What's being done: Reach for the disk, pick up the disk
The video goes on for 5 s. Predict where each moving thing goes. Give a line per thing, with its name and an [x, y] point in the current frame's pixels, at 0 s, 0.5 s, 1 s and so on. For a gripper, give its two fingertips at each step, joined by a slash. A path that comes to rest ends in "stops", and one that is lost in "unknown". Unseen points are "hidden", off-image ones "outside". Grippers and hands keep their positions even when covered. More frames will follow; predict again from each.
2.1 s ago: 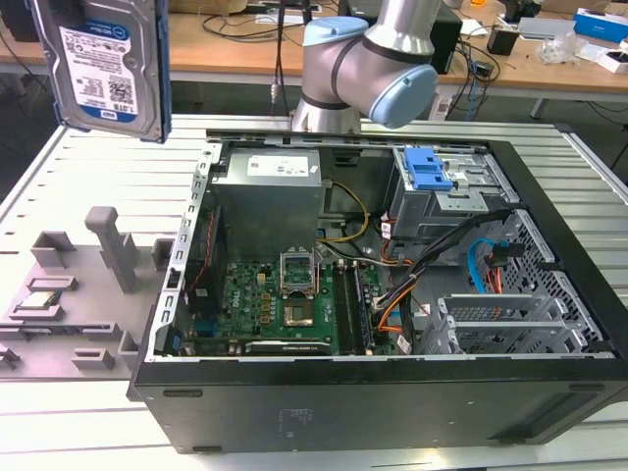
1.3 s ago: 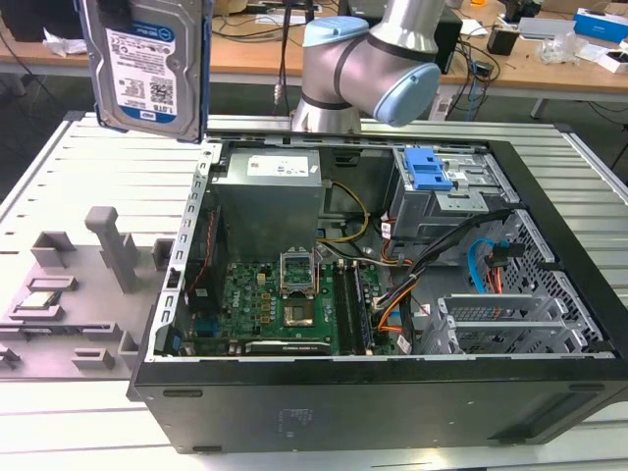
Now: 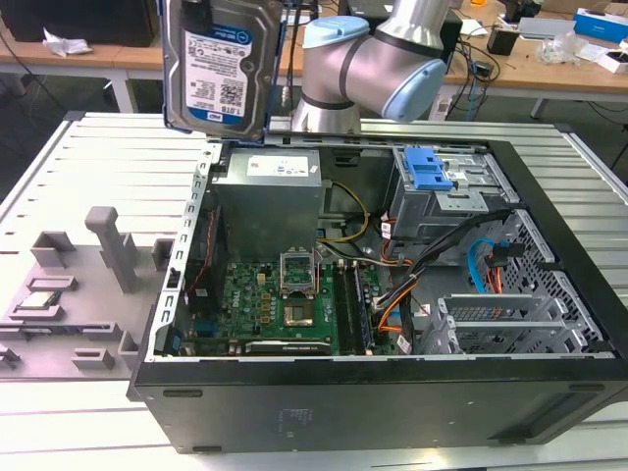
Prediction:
hard disk in blue caddy: [220, 59] [243, 60] [259, 60] [280, 61] [295, 62] [311, 63] [326, 65] [341, 66] [342, 68] stops
black two-finger gripper: [197, 28]/[200, 21] [222, 30]/[224, 22] [240, 31]/[242, 23] [262, 32]/[263, 25] [280, 33]/[280, 26] [297, 34]/[297, 26] [315, 35]/[314, 27] [333, 36]/[332, 28] [333, 38]/[332, 30] stops

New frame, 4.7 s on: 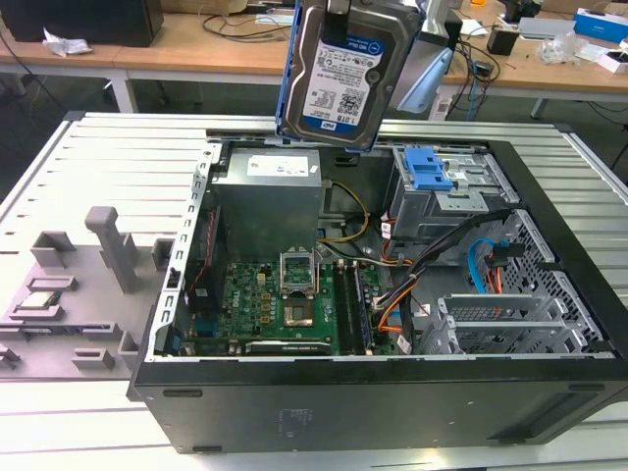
hard disk in blue caddy: [343, 71] [345, 73] [346, 76] [346, 78] [347, 80] [348, 84] [349, 87] [350, 90] [351, 95] [352, 100] [354, 105]
black two-finger gripper: [334, 40]/[333, 32] [334, 43]/[333, 35] [335, 45]/[334, 37] [336, 47]/[335, 38] [336, 50]/[335, 41] [337, 52]/[336, 44] [338, 55]/[337, 46] [339, 59]/[338, 50] [339, 64]/[338, 55] [341, 69]/[340, 59] [342, 74]/[341, 64]

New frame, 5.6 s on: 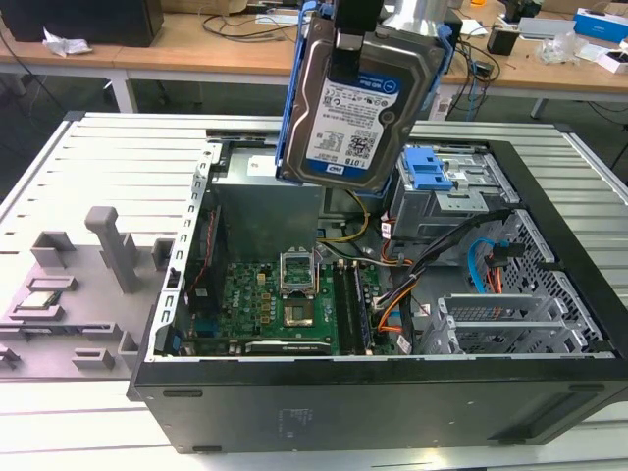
hard disk in blue caddy: [356, 111] [358, 117] [359, 122] [362, 131] [365, 141] [368, 150] [371, 161] [374, 173] [378, 184] [381, 194] [384, 203]
black two-finger gripper: [343, 80]/[342, 70] [345, 85]/[344, 75] [346, 91]/[345, 80] [348, 99]/[346, 88] [351, 110]/[349, 99] [354, 120]/[352, 108] [356, 130]/[354, 118] [360, 143]/[357, 129] [363, 156]/[360, 142] [366, 168]/[363, 153] [368, 178]/[365, 163]

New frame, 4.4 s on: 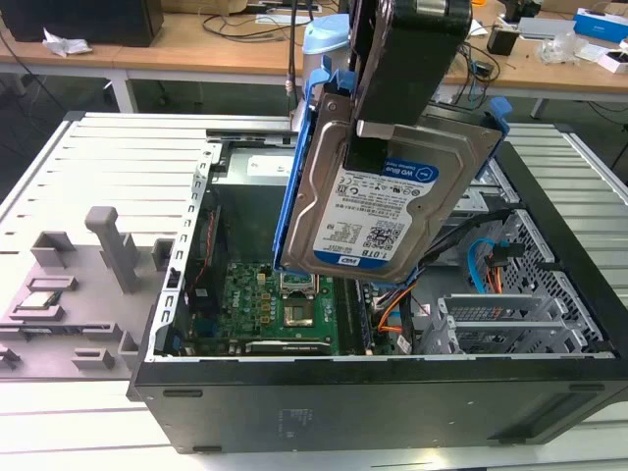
hard disk in blue caddy: [381, 192] [383, 201] [395, 207] [421, 210] [447, 213] [472, 216] [493, 217] [509, 218] [525, 219] [527, 224] [535, 226]
black two-finger gripper: [365, 166]/[362, 151] [367, 176]/[365, 161] [381, 184]/[377, 169] [410, 189]/[405, 173] [440, 194]/[433, 177] [469, 198]/[461, 182] [493, 201]/[484, 184] [514, 202]/[503, 185] [535, 203]/[523, 186] [538, 211]/[526, 195] [548, 214]/[535, 198]

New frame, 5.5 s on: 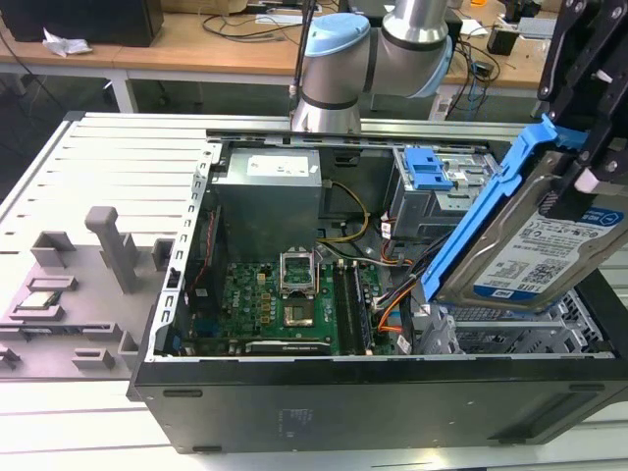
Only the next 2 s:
hard disk in blue caddy: [547, 225] [562, 221] [570, 220] [568, 223] [564, 227]
black two-finger gripper: [562, 213]/[549, 197] [578, 211]/[564, 195] [586, 208]/[572, 193] [584, 212]/[571, 197] [581, 216]/[568, 201]

